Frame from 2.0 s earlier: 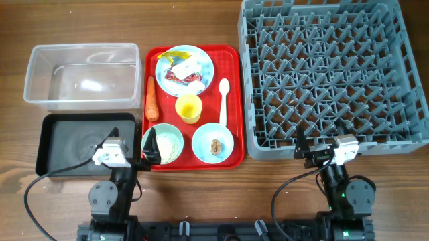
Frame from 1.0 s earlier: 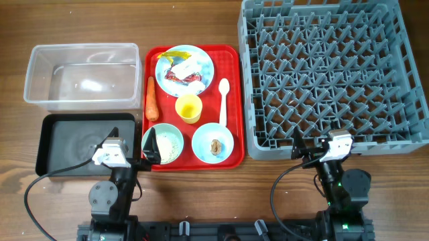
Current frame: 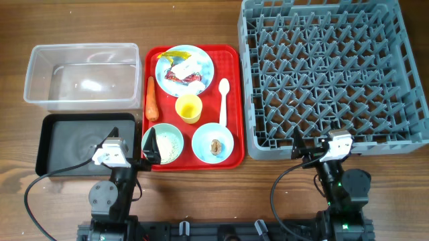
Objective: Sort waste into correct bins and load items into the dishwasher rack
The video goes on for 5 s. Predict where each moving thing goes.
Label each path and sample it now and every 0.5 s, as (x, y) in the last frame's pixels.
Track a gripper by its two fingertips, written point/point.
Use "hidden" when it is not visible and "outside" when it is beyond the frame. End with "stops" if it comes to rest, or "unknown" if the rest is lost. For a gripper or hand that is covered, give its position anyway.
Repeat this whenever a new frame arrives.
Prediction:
robot's left gripper: (117, 128)/(151, 128) (120, 123)/(156, 129) (106, 112)/(146, 116) (112, 103)/(150, 100) (141, 121)/(141, 121) (146, 117)/(146, 117) (173, 133)/(173, 133) (174, 135)/(178, 134) (179, 140)/(185, 140) (172, 146)/(186, 146) (177, 143)/(182, 142)

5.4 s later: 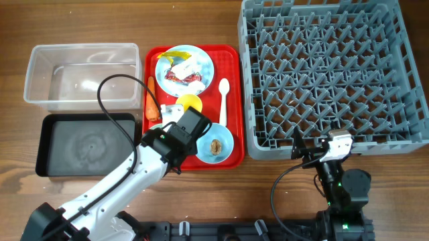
light green bowl: (163, 143) (163, 143) (162, 143) (161, 144) (161, 144) (160, 144) (160, 145) (153, 144) (119, 135) (85, 126) hidden
robot's left gripper: (171, 140)/(181, 139) (174, 137)/(183, 136) (174, 141)/(183, 140) (175, 144)/(183, 143) (176, 145)/(182, 145) (175, 146)/(182, 145) (179, 146)/(180, 146) (181, 141)/(181, 141) (180, 131)/(180, 131) (116, 107)/(116, 107) (68, 115)/(68, 114)

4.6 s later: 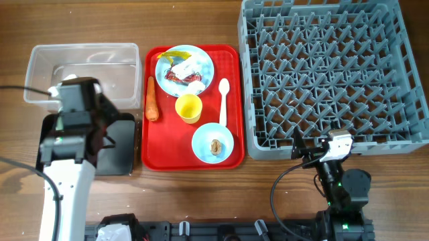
light green bowl: (78, 125) hidden hidden (66, 136) (66, 136) (69, 142) (76, 135) (87, 140) (97, 144) (104, 146) (105, 148)
white rice: hidden hidden hidden (69, 141) (69, 144) (74, 152) (81, 154) (88, 153) (95, 152) (100, 151) (101, 152)
robot's left gripper: (99, 108)/(100, 108) (68, 115)/(68, 115) (52, 131)/(52, 131) (71, 119)/(71, 119) (68, 122)/(68, 122) (71, 130)/(71, 130) (79, 129)/(80, 129) (78, 132)/(78, 131) (76, 139)/(76, 139) (91, 107)/(95, 104) (116, 128)/(123, 123)

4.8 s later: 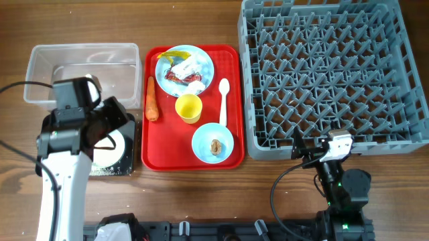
light green bowl: (105, 148) (105, 148) (105, 148) (104, 148) (104, 148) hidden hidden (66, 131) (69, 135) (68, 133) (75, 128)
white rice: (101, 152) (101, 152) (101, 152) (101, 152) (100, 152) (94, 150) (86, 148) (81, 148) (86, 158) stops
robot's left gripper: (116, 114)/(123, 110) (115, 135)/(123, 130) (119, 141)/(128, 136) (118, 143)/(127, 138) (122, 139)/(124, 138) (117, 134)/(117, 134) (111, 121)/(111, 121) (82, 119)/(82, 119) (75, 133)/(75, 133) (74, 130)/(74, 130) (84, 117)/(84, 117)

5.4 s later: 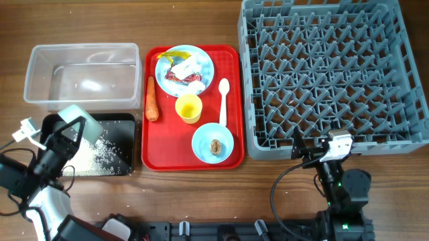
light green bowl: (80, 124) (84, 123) (90, 121) (105, 121) (138, 133) (158, 139) (163, 142) stops
robot's left gripper: (84, 119)/(84, 119) (84, 121)/(84, 121) (84, 119)/(84, 119) (108, 108)/(108, 108) (157, 120)/(157, 120) (185, 142)/(185, 142) (180, 140)/(186, 140) (173, 119)/(194, 122) (198, 120)/(215, 127) (204, 137)/(219, 140) (204, 139)/(220, 142)

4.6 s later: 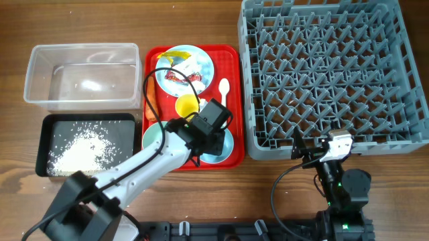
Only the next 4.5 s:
robot's left gripper: (203, 138)/(218, 141) (204, 140)/(222, 144) (205, 143)/(223, 147) (210, 144)/(219, 146) (209, 137)/(218, 139) (139, 126)/(150, 123) (60, 145)/(67, 135) (70, 139)/(78, 127) (72, 128)/(74, 126) (79, 130)/(80, 129)

